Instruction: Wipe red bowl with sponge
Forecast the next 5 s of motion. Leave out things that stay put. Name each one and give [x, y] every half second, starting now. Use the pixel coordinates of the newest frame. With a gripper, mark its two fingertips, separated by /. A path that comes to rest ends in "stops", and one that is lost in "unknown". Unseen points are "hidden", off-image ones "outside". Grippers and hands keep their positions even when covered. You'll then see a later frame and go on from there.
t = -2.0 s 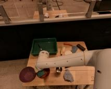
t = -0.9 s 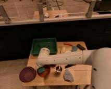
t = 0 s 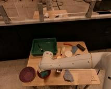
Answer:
green sponge: [44, 74] [46, 70] [44, 70] [43, 71] [43, 73] [46, 72] [46, 70] [44, 71] [44, 72] [45, 73] [46, 71]
robot's right gripper: [41, 70]/[41, 71] [44, 67]/[43, 68] [42, 67]/[41, 67] [40, 69]/[39, 69] [40, 70]/[39, 71] [44, 69]/[43, 70] [43, 67]/[43, 67] [41, 67]/[40, 68] [40, 69]/[40, 70] [43, 69]/[42, 70] [44, 67]/[44, 68]

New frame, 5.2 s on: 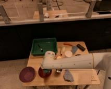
green sponge: [47, 71] [45, 71] [43, 72] [45, 72] [46, 72] [48, 71] [47, 70] [45, 71] [44, 73] [45, 72] [47, 70]
red bowl: [45, 72] [45, 72] [46, 71] [46, 71] [46, 71] [46, 71] [46, 71] stops
robot's right gripper: [44, 67]/[43, 67] [41, 68]/[41, 68] [40, 69]/[39, 69] [41, 69]/[41, 70] [43, 69]/[43, 69] [45, 68]/[44, 68] [44, 67]/[43, 67] [42, 68]/[41, 69] [41, 69]/[40, 69] [43, 69]/[42, 70] [44, 66]/[44, 67]

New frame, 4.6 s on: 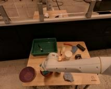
green sponge: [46, 72] [47, 69] [48, 70] [49, 72] [48, 71] [46, 71] [45, 73] [45, 74] [47, 73] [47, 72] [46, 72]
robot's right gripper: [43, 69]/[43, 69] [44, 66]/[43, 67] [45, 67]/[44, 67] [46, 68]/[46, 69] [46, 67]/[46, 68] [44, 68]/[44, 68] [42, 70]/[41, 70] [42, 71]/[42, 71] [44, 70]/[43, 70] [45, 69]/[44, 69] [43, 68]/[43, 69]

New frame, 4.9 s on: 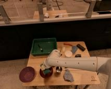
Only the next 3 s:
green sponge: [46, 72] [45, 73] [45, 74] [47, 74] [47, 73] [44, 74] [46, 77]
red bowl: [46, 72] [46, 72] [46, 73] [46, 73] [47, 73] [47, 73] [45, 75]
robot's right gripper: [44, 68]/[43, 69] [42, 69]/[41, 70] [42, 71]/[42, 72] [45, 71]/[45, 71] [44, 69]/[44, 69] [42, 71]/[41, 71] [43, 73]/[42, 74]

